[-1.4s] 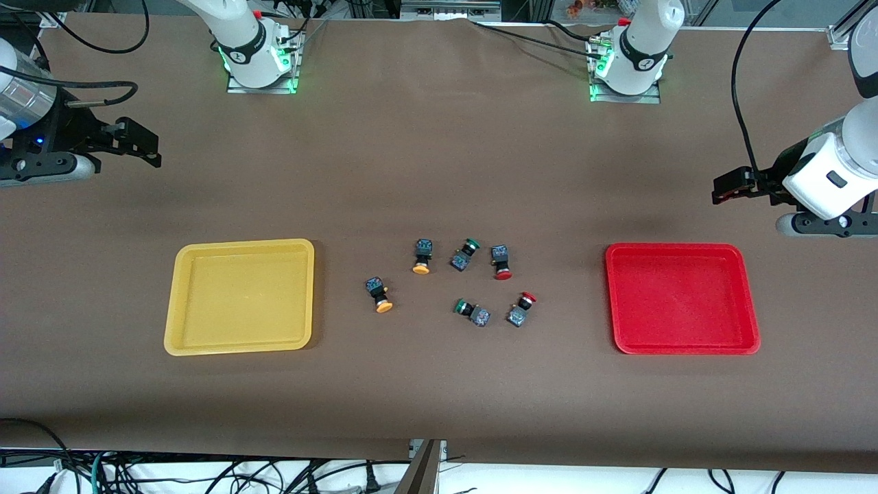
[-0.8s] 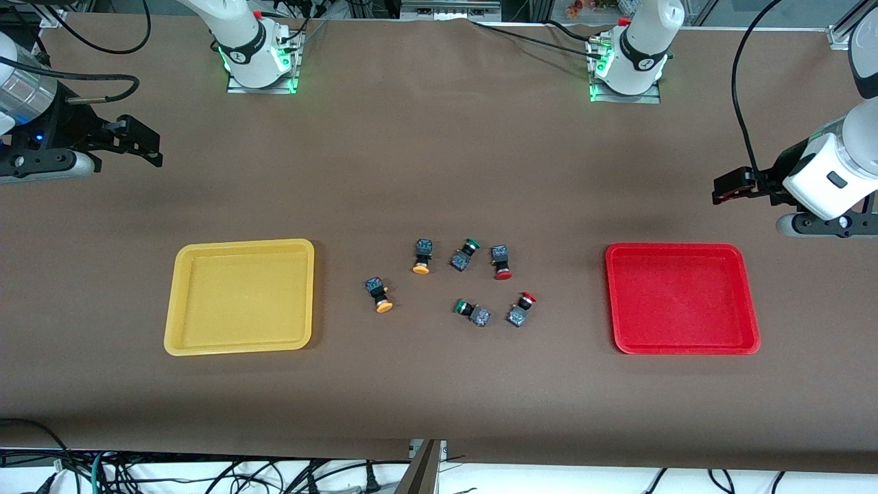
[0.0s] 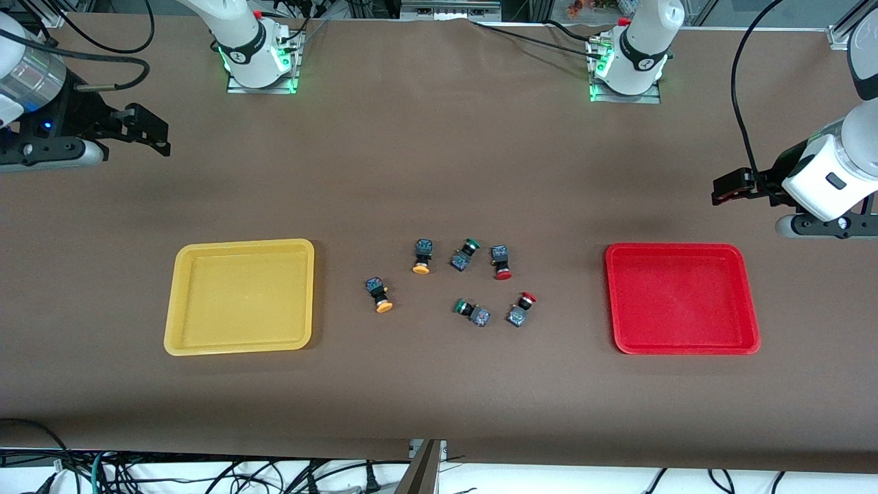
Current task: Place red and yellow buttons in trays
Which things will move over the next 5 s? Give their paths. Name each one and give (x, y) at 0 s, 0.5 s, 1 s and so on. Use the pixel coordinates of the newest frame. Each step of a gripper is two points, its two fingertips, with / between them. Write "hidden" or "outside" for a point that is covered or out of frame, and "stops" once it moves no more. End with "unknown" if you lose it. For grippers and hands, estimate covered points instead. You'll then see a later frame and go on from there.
yellow push button: (379, 294) (379, 294) (379, 294) (379, 294) (379, 294) (373, 293) (342, 290) (253, 302) (240, 306) hidden (240, 306)
red push button: (501, 262) (501, 262) (501, 262) (501, 262) (501, 262) hidden hidden hidden (617, 283) (688, 286) (712, 278)
robot's left gripper: (715, 200)/(768, 200) (703, 216)/(755, 217) (629, 256)/(676, 262) (556, 290)/(595, 297) (505, 271)/(542, 271) (484, 260)/(519, 256) (492, 260)/(516, 256) (496, 261)/(511, 259) (577, 280)/(594, 280) (692, 280)/(709, 282) (700, 273)/(715, 273)
robot's right gripper: (109, 155)/(166, 151) (134, 165)/(186, 161) (268, 250)/(312, 242) (322, 286)/(361, 278) (357, 296)/(391, 287) (363, 298)/(387, 292) (331, 303)/(349, 298) (236, 315)/(254, 310) (227, 306)/(258, 298) (298, 288)/(334, 285) (380, 254)/(415, 258)

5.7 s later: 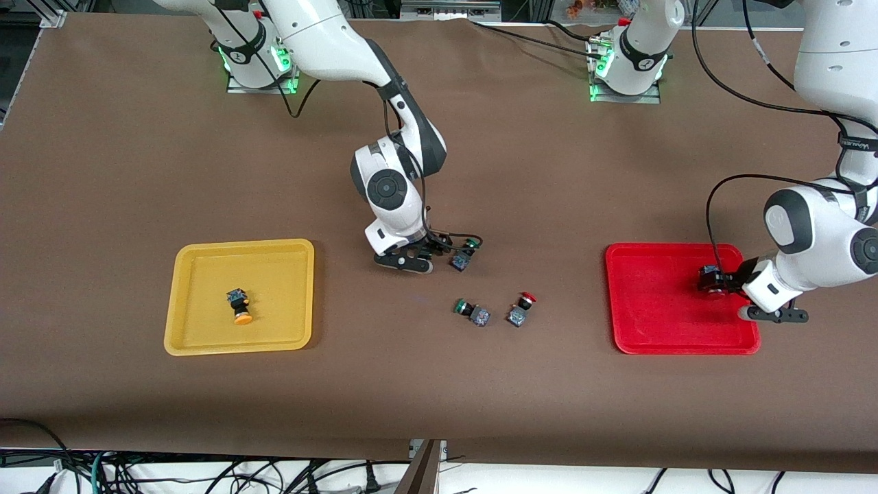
yellow push button: (423, 257) (415, 255) (303, 278) (283, 283) (276, 286) stops
red push button: (520, 309) (520, 309) (520, 309) hidden hidden hidden (632, 307) (659, 282) (652, 274) stops
robot's left gripper: (699, 288)/(727, 290) (630, 301)/(668, 315) (544, 308)/(580, 325) (507, 303)/(541, 320) (497, 303)/(528, 318) (519, 320)/(535, 327) (618, 319)/(636, 322) (652, 289)/(668, 288) (643, 281)/(659, 278) (654, 291)/(692, 287) (686, 272)/(731, 270)
robot's right gripper: (409, 246)/(440, 252) (399, 255)/(414, 257) (292, 272)/(309, 272) (259, 278)/(276, 278) (265, 279)/(287, 280) (261, 284)/(299, 286) (227, 259)/(272, 258) (173, 217)/(226, 214) (126, 192)/(181, 187) (113, 174)/(167, 169) (115, 170)/(169, 165)

